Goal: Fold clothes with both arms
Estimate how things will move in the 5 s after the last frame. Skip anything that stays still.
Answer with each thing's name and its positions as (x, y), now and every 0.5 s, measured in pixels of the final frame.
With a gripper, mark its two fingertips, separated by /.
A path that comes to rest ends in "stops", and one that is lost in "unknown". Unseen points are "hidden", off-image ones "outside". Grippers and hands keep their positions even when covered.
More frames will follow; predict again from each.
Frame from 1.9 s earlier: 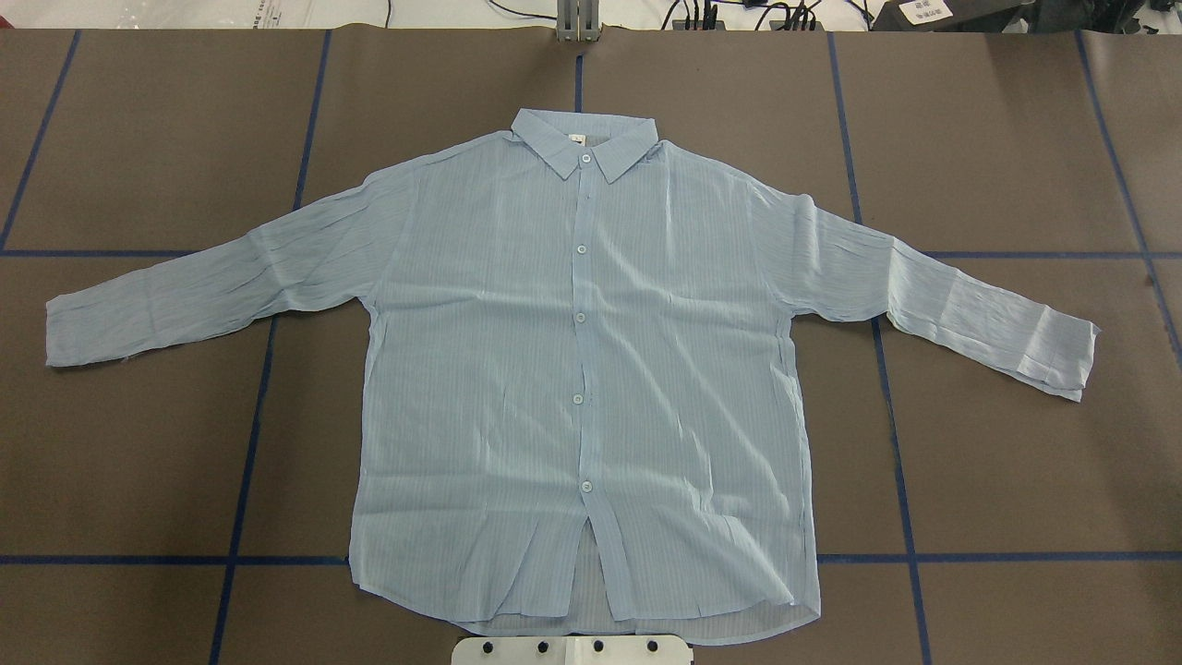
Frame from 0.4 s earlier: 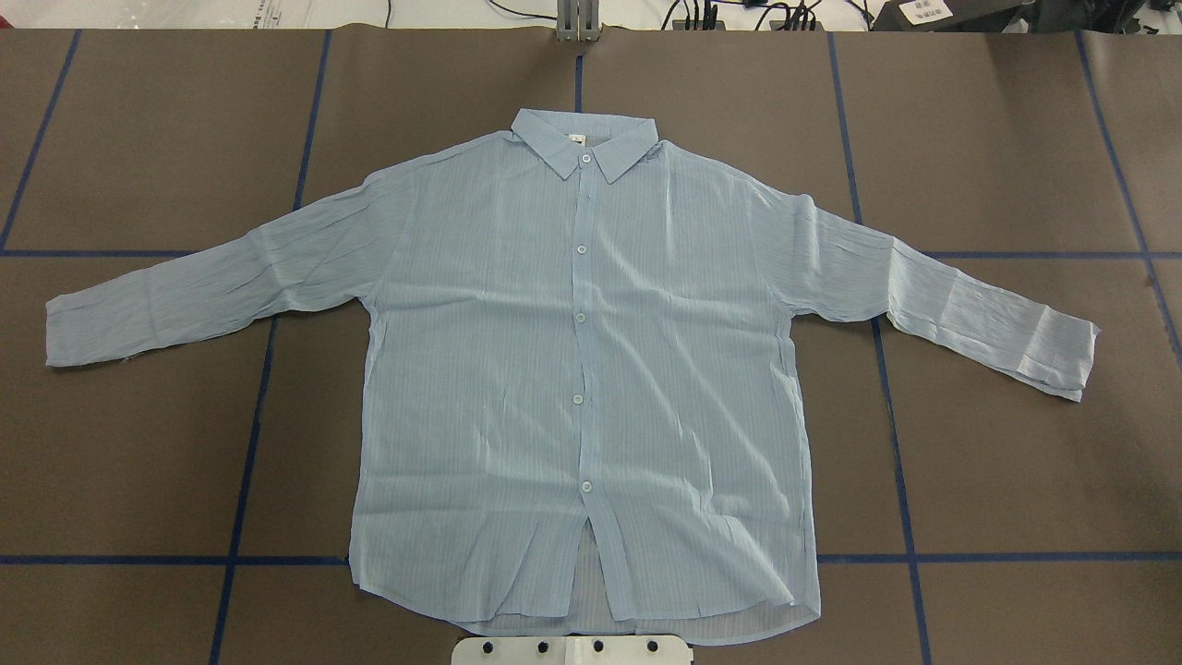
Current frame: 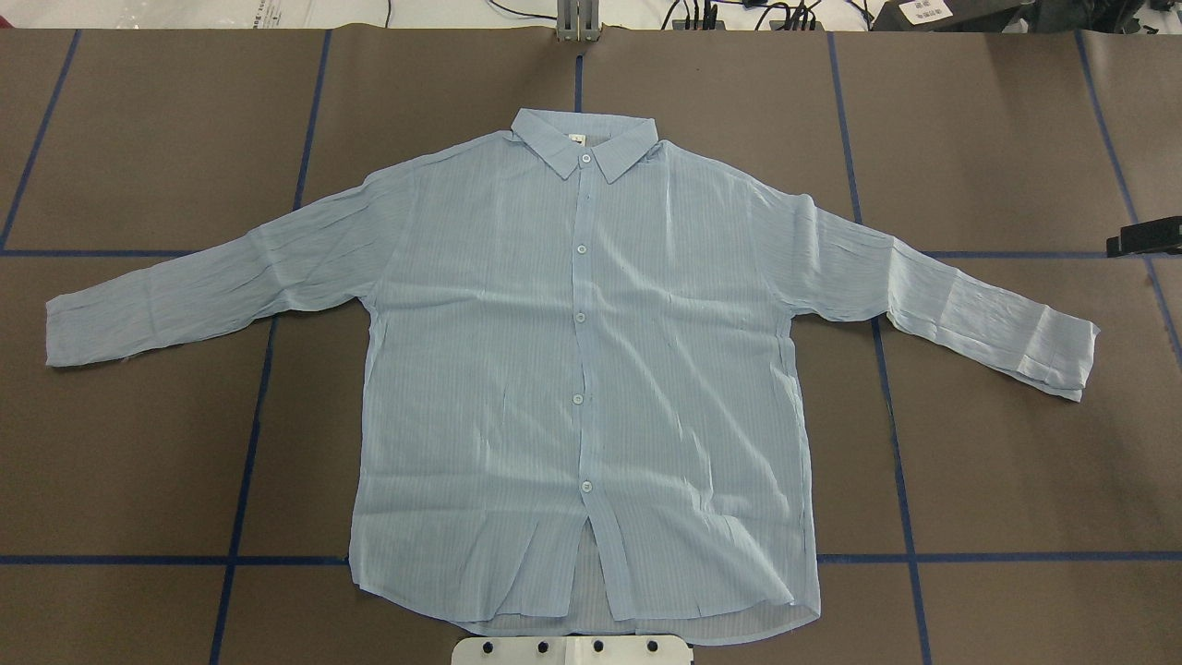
robot's right gripper: (1109, 251)/(1179, 251) (1067, 294)/(1122, 297) (1063, 322)/(1110, 323) (1067, 336)/(1109, 337) (1085, 335)/(1088, 335) (1085, 298)/(1085, 298) (1088, 278)/(1091, 279) (1071, 299)/(1114, 299) (1060, 317)/(1097, 317) (1061, 327)/(1096, 327) (1069, 330)/(1088, 330)

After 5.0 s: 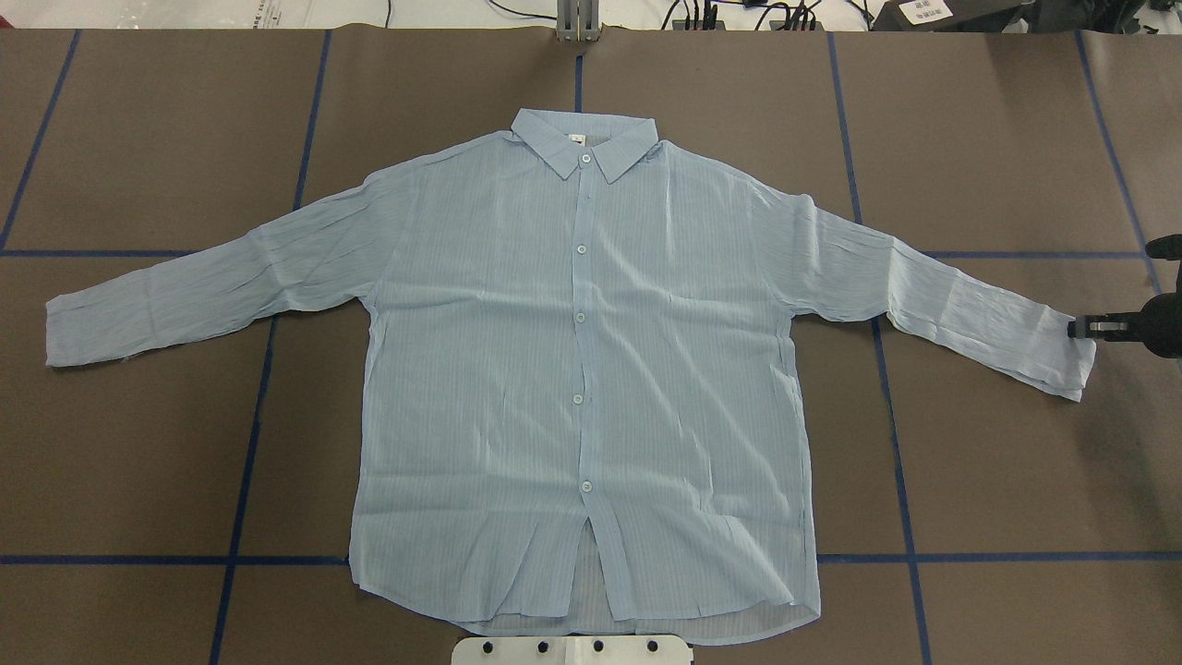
light blue button-up shirt: (578, 366) (578, 365) (574, 364) (563, 365) (552, 367) stops
robot's left gripper: outside outside outside outside outside outside outside outside outside outside outside/(42, 315)
robot's right gripper: (1068, 330)/(1089, 330) (1071, 320)/(1071, 320) (1036, 237)/(1037, 237) (860, 164)/(861, 165) (667, 156)/(668, 157) (537, 177)/(539, 177) (454, 196)/(495, 203) (478, 150)/(552, 166) (679, 106)/(757, 115) (882, 126)/(962, 122) (948, 137)/(1027, 129)

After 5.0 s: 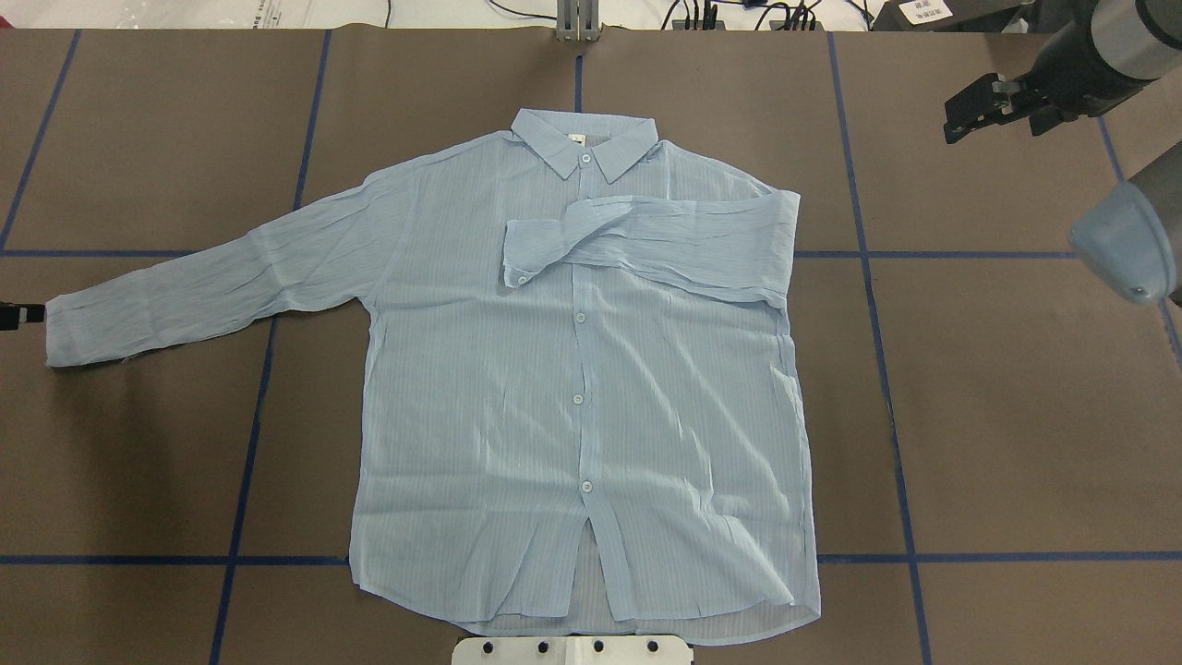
light blue button-up shirt: (545, 369) (545, 369) (545, 369) (545, 369) (545, 369) (547, 369) (559, 369) (574, 374) (587, 380) stops
robot's left gripper: outside/(39, 313) (30, 324)/(75, 338) (37, 337)/(81, 352) (40, 348)/(81, 361) (60, 354)/(67, 357) (79, 335)/(79, 336) (184, 236)/(184, 236) (398, 144)/(398, 144) (585, 190)/(585, 190) (644, 275)/(672, 270) (605, 306)/(672, 309)
robot's right gripper: (947, 136)/(1026, 129) (955, 139)/(1034, 131) (956, 139)/(1035, 131) (956, 139)/(1035, 131) (956, 139)/(1035, 132) (955, 138)/(1035, 130) (955, 137)/(1035, 130) (954, 137)/(1034, 130) (954, 137)/(1034, 130) (954, 137)/(1034, 131) (901, 150)/(979, 155)

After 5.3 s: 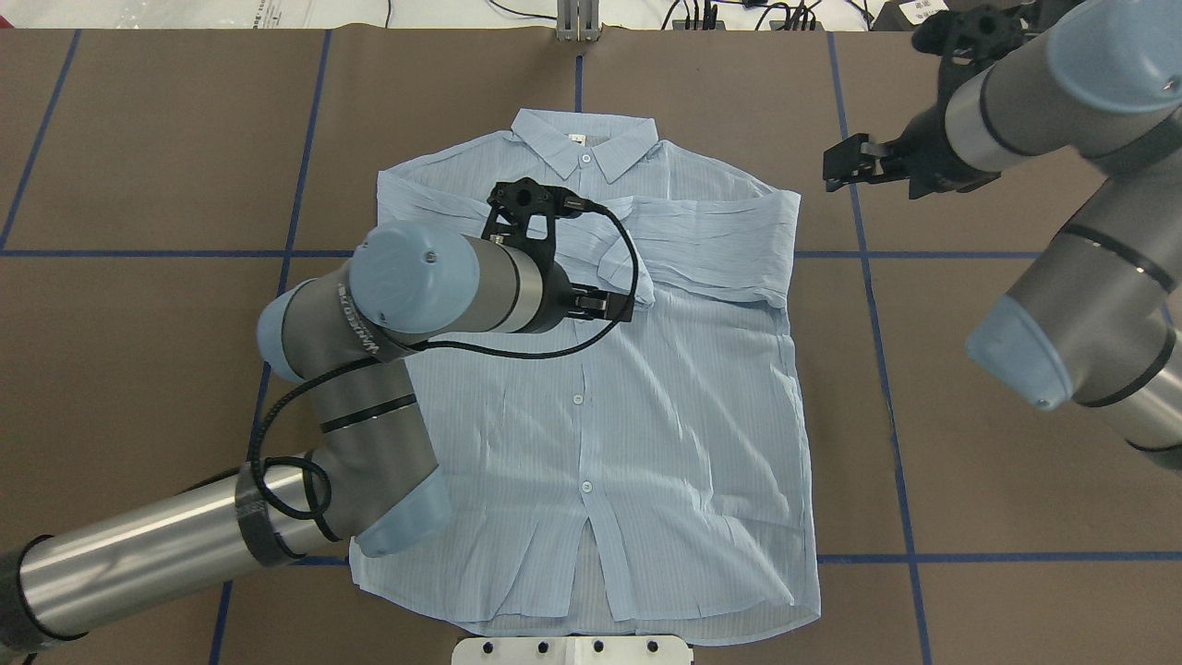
robot's left gripper: (550, 293)/(618, 305) (423, 230)/(483, 257) (344, 190)/(400, 226) (338, 187)/(394, 222) (339, 188)/(395, 222) (340, 189)/(396, 223) (343, 192)/(400, 224) (362, 227)/(423, 249) (368, 349)/(433, 362) (359, 485)/(428, 488) (351, 533)/(405, 533)
robot's right gripper: (828, 184)/(904, 190) (706, 194)/(778, 196) (602, 201)/(670, 194) (579, 242)/(641, 224) (598, 273)/(655, 247) (635, 270)/(689, 239) (773, 205)/(830, 162) (794, 233)/(869, 211) (761, 311)/(836, 323) (769, 396)/(841, 410) (769, 412)/(841, 426)

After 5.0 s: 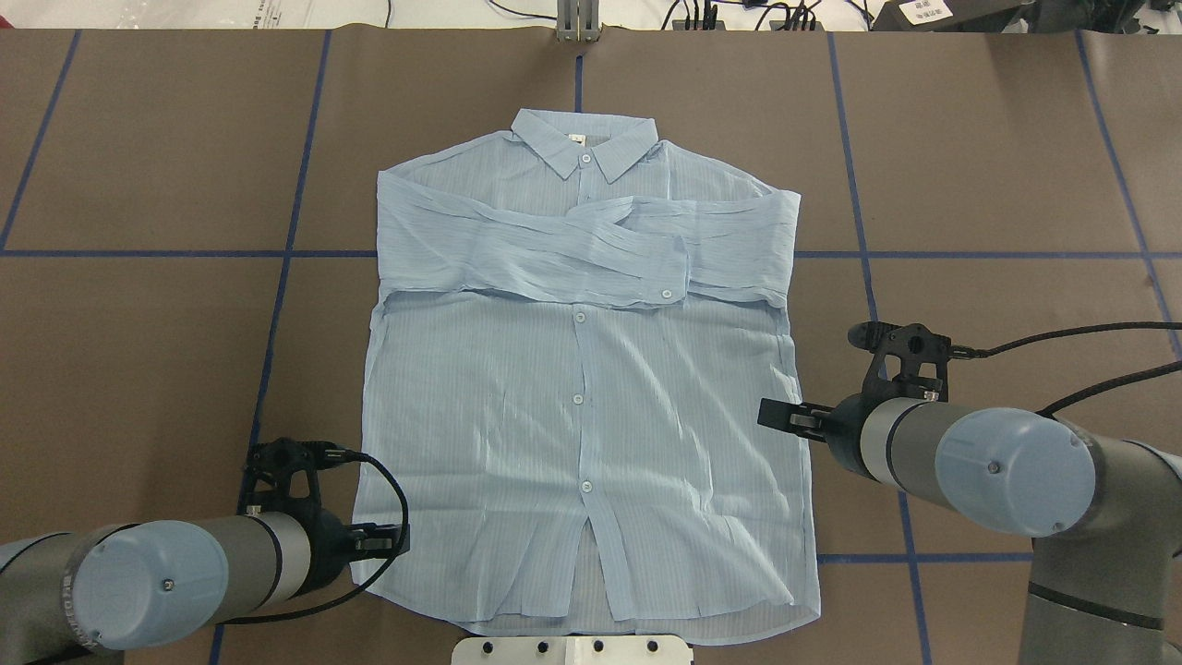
robot's left gripper: (351, 533)/(408, 532) (352, 549)/(389, 550) (349, 563)/(385, 563) (364, 570)/(373, 570) (375, 566)/(376, 566) (384, 566)/(384, 566) (397, 565)/(397, 565) stops
robot's right gripper: (769, 412)/(841, 426) (769, 413)/(841, 427) (770, 413)/(842, 427) (773, 414)/(845, 428) (770, 439)/(841, 455) (761, 502)/(824, 520) (781, 540)/(843, 556) (788, 578)/(847, 591) (796, 588)/(845, 598) (797, 592)/(839, 600) (808, 597)/(824, 600)

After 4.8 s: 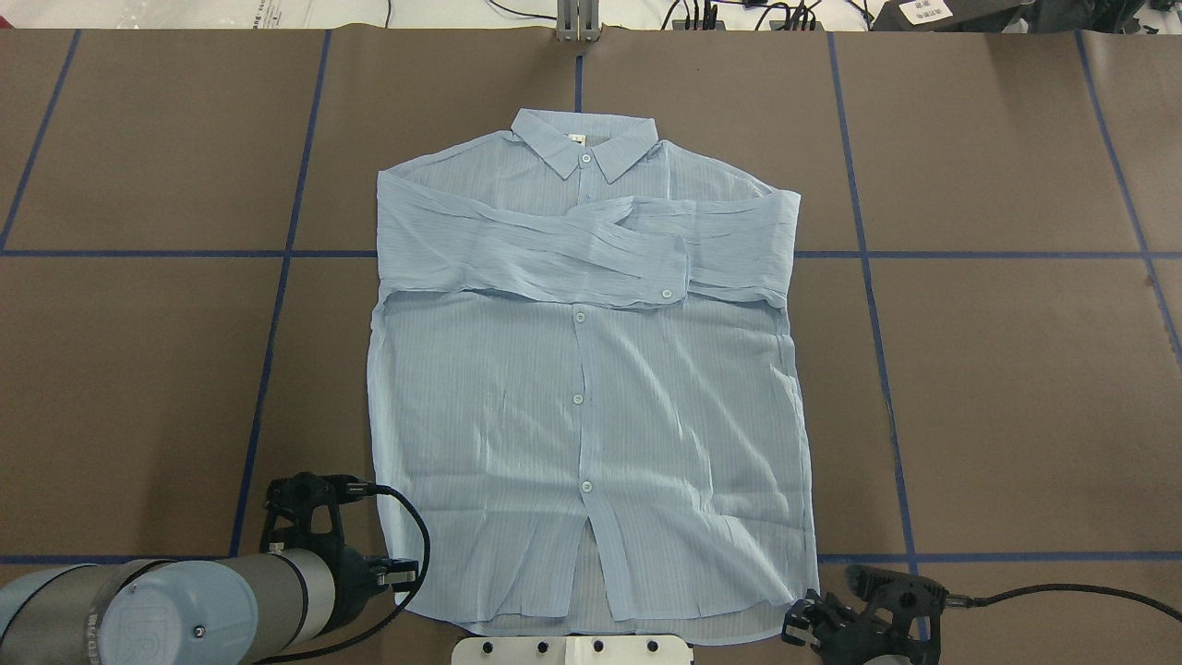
light blue button-up shirt: (591, 381) (591, 381) (594, 384) (596, 396) (593, 437) (594, 373) (584, 322) stops
robot's left gripper: (399, 567)/(399, 567) (399, 567)/(399, 567) (406, 568)/(406, 568) (409, 589)/(410, 589) (342, 609)/(343, 609) (389, 424)/(390, 424) (385, 272)/(385, 272) (408, 239)/(408, 239) (399, 240)/(400, 240) (386, 232)/(415, 232) (352, 302)/(418, 306)
robot's right gripper: (806, 596)/(827, 600) (814, 598)/(814, 598) (812, 584)/(812, 584) (851, 593)/(851, 593) (881, 576)/(881, 576) (861, 401)/(861, 401) (811, 239)/(811, 239) (793, 212)/(793, 212) (800, 212)/(800, 212) (782, 204)/(793, 207) (757, 201)/(821, 211)

